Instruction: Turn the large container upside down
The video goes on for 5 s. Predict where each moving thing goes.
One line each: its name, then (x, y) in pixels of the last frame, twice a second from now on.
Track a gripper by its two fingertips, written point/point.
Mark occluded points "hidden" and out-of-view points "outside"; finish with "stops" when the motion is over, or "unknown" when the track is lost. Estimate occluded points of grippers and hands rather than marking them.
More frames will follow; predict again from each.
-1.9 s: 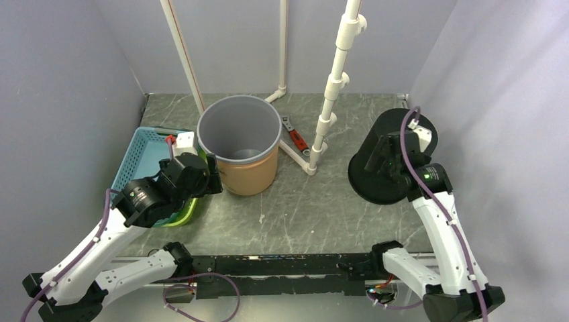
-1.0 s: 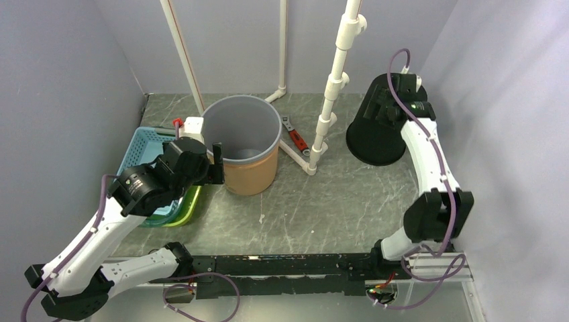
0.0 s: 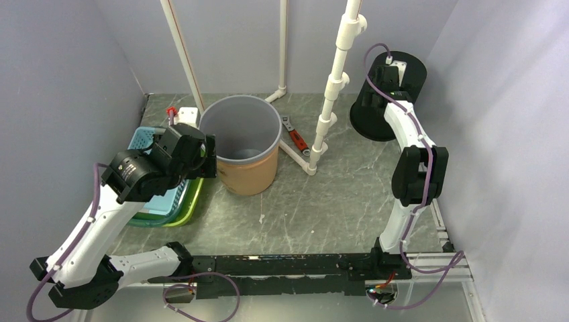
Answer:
large grey bucket: (241, 141) (241, 141) (241, 141) (241, 141) (241, 141) (241, 144) (242, 161) (245, 171) (249, 177) (251, 178) (255, 175)
orange bucket: (243, 151) (243, 151) (243, 151) (243, 151) (243, 151) (244, 154) (243, 169) (246, 180) (251, 186) (254, 188) (258, 184)
robot's left gripper: (180, 162)/(212, 163) (172, 161)/(205, 160) (171, 165)/(203, 161) (167, 142)/(198, 135) (186, 138)/(207, 131) (197, 142)/(206, 140) (201, 148)/(203, 148) (206, 155)/(208, 155) (211, 159)/(213, 159) (214, 158)/(216, 158) (214, 160)/(219, 159)
robot's right gripper: (373, 103)/(398, 108) (376, 103)/(400, 107) (373, 112)/(398, 123) (356, 159)/(376, 173) (329, 199)/(348, 207) (304, 210)/(321, 210) (292, 188)/(310, 188) (277, 167)/(296, 168) (286, 171)/(298, 171) (289, 172)/(298, 172) (296, 168)/(298, 168)

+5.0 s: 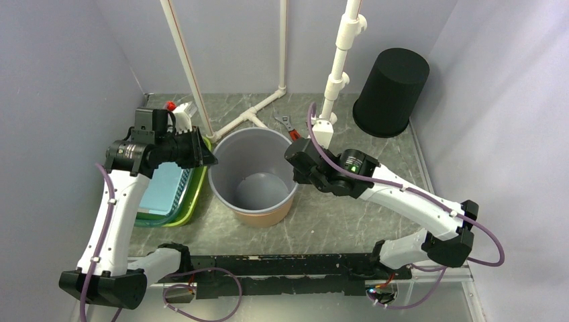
large grey bucket: (254, 174) (267, 182) (268, 180) (268, 177) (269, 174) (269, 172) (269, 172) (270, 167) (268, 165) (263, 162) (262, 160)
orange bucket: (257, 184) (269, 192) (268, 190) (268, 188) (268, 185) (268, 182) (268, 183) (269, 178) (267, 177) (264, 174) (263, 173)
robot's left gripper: (215, 161)/(218, 160) (217, 159)/(226, 157) (224, 159)/(232, 157) (229, 160)/(235, 159) (219, 158)/(235, 155) (187, 168)/(208, 157) (209, 193)/(226, 179) (222, 193)/(234, 180) (214, 190)/(229, 176) (211, 195)/(227, 181) (209, 191)/(226, 179)
robot's right gripper: (296, 169)/(299, 169) (307, 170)/(309, 171) (309, 170)/(311, 170) (308, 168)/(310, 169) (309, 166)/(311, 167) (311, 165)/(313, 166) (310, 165)/(312, 166) (310, 162)/(312, 163) (309, 163)/(311, 164) (302, 157)/(304, 158) (300, 156)/(302, 156)

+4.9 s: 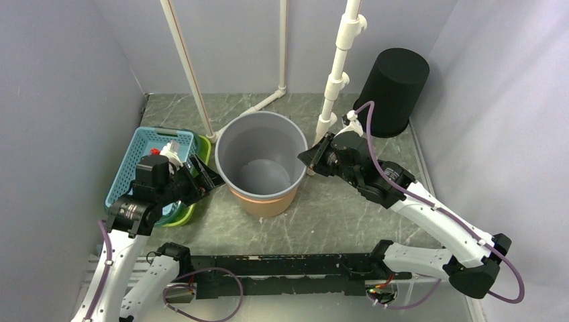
large grey bucket: (262, 160) (264, 159) (265, 158) (267, 157) (272, 157) (278, 156) (286, 163) (291, 185) (290, 194) (285, 185) (280, 183)
orange bucket: (263, 173) (261, 172) (259, 170) (257, 168) (252, 166) (250, 163) (250, 161) (249, 156) (247, 151) (242, 144) (239, 139)
robot's left gripper: (210, 192)/(227, 179) (207, 189)/(225, 177) (204, 189)/(223, 176) (202, 190)/(221, 174) (198, 188)/(217, 172) (196, 185)/(215, 168) (196, 182)/(216, 165) (198, 175)/(218, 160) (198, 170)/(219, 157) (194, 165)/(217, 151) (191, 163)/(213, 151)
robot's right gripper: (300, 156)/(302, 157) (303, 155)/(305, 156) (306, 155)/(307, 156) (310, 155)/(311, 156) (319, 155)/(320, 155) (329, 154)/(330, 155) (340, 156)/(341, 156) (352, 167)/(353, 167) (341, 174)/(343, 174) (330, 175)/(332, 176) (318, 170)/(320, 171)

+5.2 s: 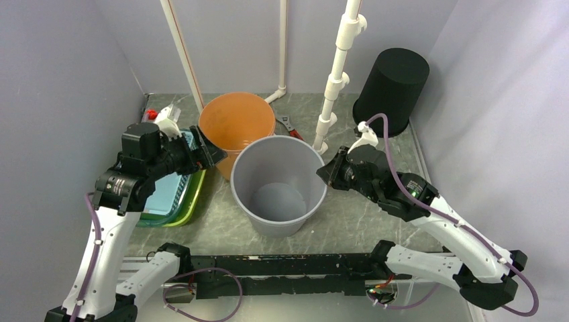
large grey bucket: (278, 185) (283, 194) (285, 195) (287, 197) (287, 197) (287, 197) (287, 197) (287, 197) (284, 198) (281, 199) (279, 201)
robot's left gripper: (205, 159)/(226, 153) (235, 166)/(251, 169) (237, 171)/(257, 178) (224, 176)/(247, 182) (222, 178)/(246, 184) (226, 183)/(251, 187) (231, 191)/(251, 193) (240, 193)/(249, 193) (245, 192)/(250, 192) (244, 191)/(249, 191) (240, 190)/(245, 190)
robot's right gripper: (320, 171)/(322, 171) (324, 175)/(326, 175) (326, 179)/(328, 179) (322, 179)/(335, 181) (331, 177)/(356, 187) (319, 187)/(342, 194) (323, 194)/(337, 198) (324, 194)/(331, 196) (326, 192)/(331, 195) (324, 192)/(327, 194) (315, 194)/(322, 197)

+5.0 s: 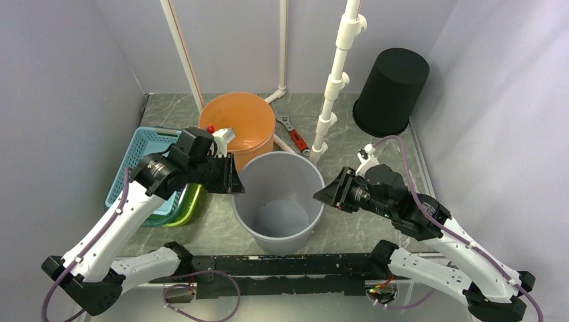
large grey bucket: (278, 201) (278, 202) (279, 202) (290, 201) (324, 198) (340, 194) (340, 192) (341, 198) (349, 209) stops
robot's left gripper: (240, 190)/(245, 190) (239, 190)/(244, 190) (238, 189)/(250, 190) (229, 176)/(252, 178) (219, 177)/(244, 177) (218, 178)/(243, 179) (213, 176)/(239, 176) (214, 177)/(240, 175) (216, 177)/(242, 174) (191, 177)/(218, 168) (184, 180)/(212, 169)
robot's right gripper: (314, 195)/(321, 198) (316, 197)/(320, 199) (318, 195)/(321, 197) (334, 184)/(337, 185) (361, 177)/(365, 178) (359, 165)/(364, 166) (344, 161)/(348, 161) (318, 168)/(323, 168) (317, 183)/(321, 183) (308, 185)/(312, 185) (298, 187)/(302, 186)

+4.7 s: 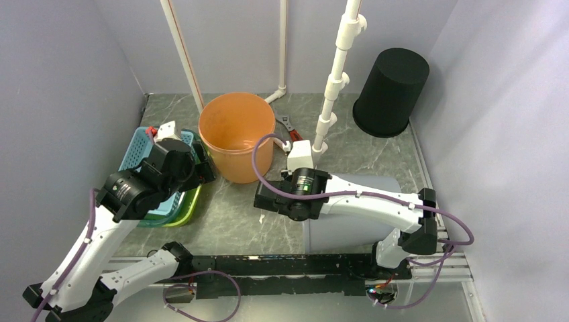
large grey bucket: (350, 212) (345, 210) (338, 206) (333, 202) (330, 207) (326, 208) (316, 204) (311, 198) (307, 193) stops
robot's left gripper: (188, 178)/(215, 168) (182, 180)/(210, 168) (170, 180)/(197, 166) (167, 181)/(194, 166) (167, 181)/(193, 166) (165, 183)/(192, 168) (166, 184)/(192, 169) (165, 184)/(191, 169) (160, 185)/(187, 169) (161, 183)/(188, 169) (155, 181)/(182, 166)
robot's right gripper: (304, 186)/(308, 186) (295, 188)/(299, 187) (287, 189)/(291, 188) (276, 209)/(276, 209) (276, 212)/(276, 212) (274, 215)/(274, 215) (271, 216)/(271, 216) (267, 202)/(267, 202) (264, 200)/(264, 200) (262, 202)/(268, 201) (243, 204)/(259, 200)

